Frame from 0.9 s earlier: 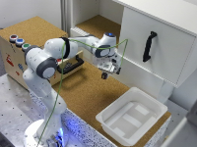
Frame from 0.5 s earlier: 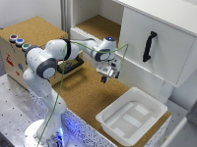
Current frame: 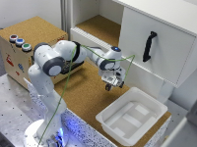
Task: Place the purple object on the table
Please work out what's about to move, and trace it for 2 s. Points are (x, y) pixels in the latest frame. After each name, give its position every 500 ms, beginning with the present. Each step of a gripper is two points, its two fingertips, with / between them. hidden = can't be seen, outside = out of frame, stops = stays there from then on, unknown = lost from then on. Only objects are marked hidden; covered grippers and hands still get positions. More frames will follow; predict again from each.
small dark purple cube: (108, 87) (110, 90) (110, 92) stops
gripper: (113, 85)/(109, 83) (115, 87)/(111, 86) (116, 88)/(110, 86) (118, 88)/(108, 84) (118, 88)/(108, 84)

